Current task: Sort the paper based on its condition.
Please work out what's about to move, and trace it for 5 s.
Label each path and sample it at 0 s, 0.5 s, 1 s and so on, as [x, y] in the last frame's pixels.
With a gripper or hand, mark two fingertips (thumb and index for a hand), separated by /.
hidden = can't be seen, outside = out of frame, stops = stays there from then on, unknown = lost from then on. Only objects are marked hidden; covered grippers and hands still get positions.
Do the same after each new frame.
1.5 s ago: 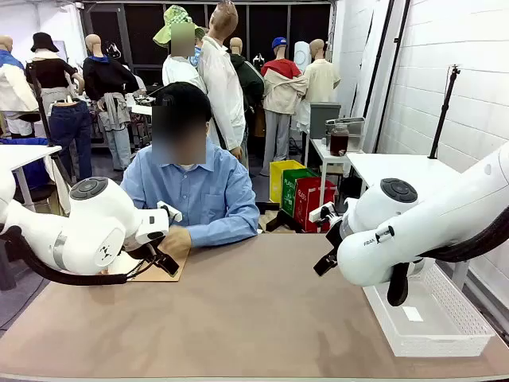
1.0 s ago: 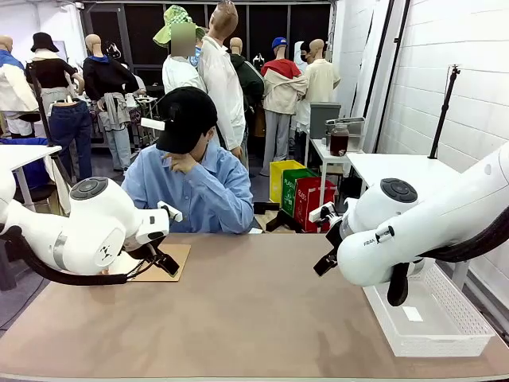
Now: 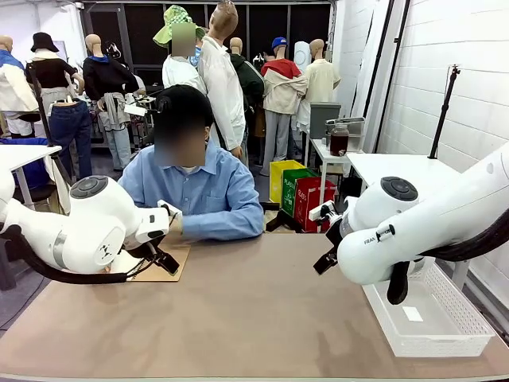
hand on the right: [162, 229]/[154, 237] [155, 235]/[145, 246] [148, 241]/[136, 256] [142, 247]/[127, 265] [142, 247]/[126, 266] stops
robot's left gripper: [176, 273]/[154, 259] [170, 246]/[148, 231] [157, 217]/[133, 202] [153, 210]/[129, 196] [154, 204]/[130, 192] [156, 198]/[131, 184] stops
robot's right gripper: [340, 257]/[318, 272] [342, 233]/[319, 247] [356, 200]/[334, 216] [360, 177]/[339, 194] [356, 170]/[334, 186] [352, 172]/[330, 189] stops

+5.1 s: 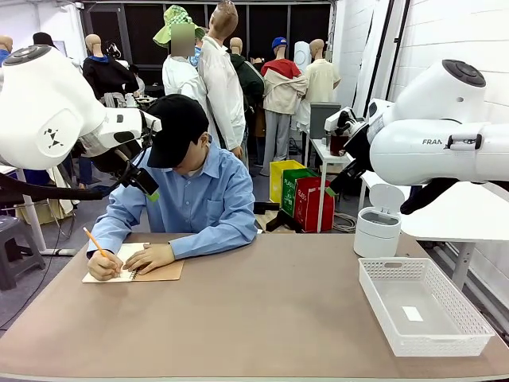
orange pencil: [102, 252] [100, 252] [99, 252] [98, 252] [98, 252] [96, 252] [96, 252] [93, 252] [92, 252] [90, 252] [87, 252]
hand on the left: [121, 267]/[117, 271] [119, 267]/[115, 271] [118, 267]/[113, 271] [117, 267]/[112, 271] [117, 267]/[113, 271] [115, 267]/[111, 271] [115, 267]/[110, 271] [112, 267]/[108, 271] [112, 267]/[108, 271] [110, 266]/[106, 271] [107, 266]/[103, 271]

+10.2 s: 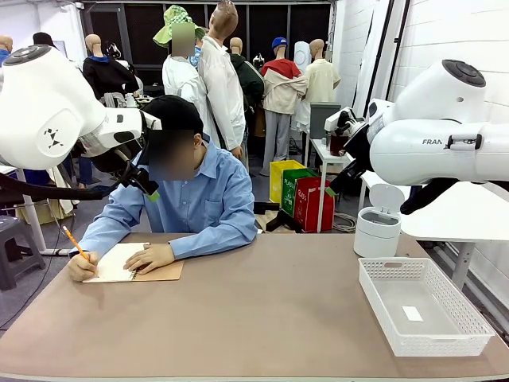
orange pencil: [80, 251] [80, 251] [79, 251] [78, 251] [78, 251] [77, 251] [76, 250] [76, 250] [88, 251] [130, 253] [171, 255]
hand on the left: [95, 264]/[95, 271] [95, 264]/[94, 271] [95, 264]/[93, 271] [94, 264]/[92, 271] [93, 264]/[91, 271] [91, 264]/[89, 271] [89, 264]/[87, 271] [89, 264]/[87, 271] [93, 262]/[88, 267] [110, 257]/[97, 260] [123, 255]/[107, 260]
hand on the right: [143, 247]/[123, 267] [143, 247]/[123, 267] [143, 247]/[123, 267] [143, 247]/[123, 267] [143, 247]/[123, 267] [143, 247]/[123, 267] [143, 247]/[123, 267] [143, 247]/[123, 267] [143, 244]/[127, 263] [151, 241]/[147, 255] [169, 248]/[172, 257]

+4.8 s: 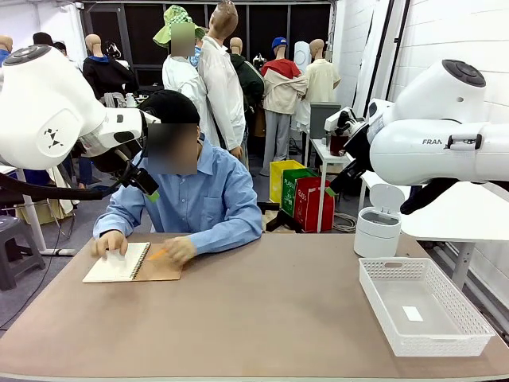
orange pencil: [165, 252] [178, 259] [191, 265] [196, 267] [188, 266] stops
hand on the left: [122, 252]/[104, 256] [123, 260]/[111, 265] [124, 267]/[119, 273] [125, 272]/[122, 280] [103, 267]/[96, 274] [95, 251]/[89, 258] [103, 246]/[98, 253] [98, 245]/[85, 257] [99, 249]/[85, 259] [111, 258]/[101, 265] [123, 258]/[116, 267]
hand on the right: [164, 245]/[166, 255] [176, 252]/[181, 258] [188, 258]/[195, 261] [192, 261]/[200, 262] [158, 247]/[158, 256] [137, 242]/[132, 253] [138, 243]/[132, 254] [140, 241]/[135, 251] [141, 239]/[137, 248] [143, 242]/[136, 254] [145, 253]/[137, 271]

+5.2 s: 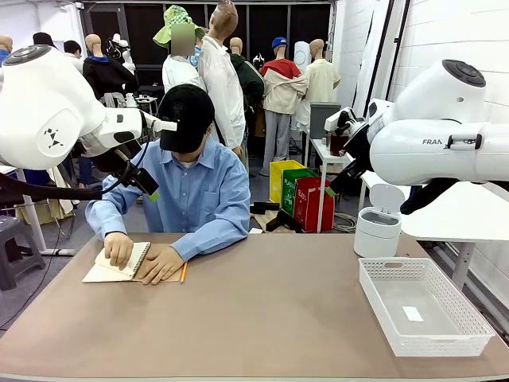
cream notebook sheet: [122, 259] [122, 259] [120, 259] [118, 260] [117, 260] [121, 254] [125, 248] [124, 251] [117, 260] [124, 249] [135, 238]
hand on the left: [128, 258]/[122, 267] [125, 259]/[120, 267] [124, 260]/[119, 270] [123, 262]/[118, 272] [125, 261]/[120, 272] [141, 250]/[137, 260] [158, 240]/[154, 249] [154, 246]/[148, 256] [132, 261]/[127, 272] [141, 252]/[134, 262] [155, 243]/[145, 252]
hand on the right: [146, 257]/[138, 278] [130, 267]/[141, 279] [134, 261]/[133, 276] [136, 256]/[126, 274] [131, 258]/[123, 276] [137, 261]/[129, 278] [142, 265]/[134, 279] stops

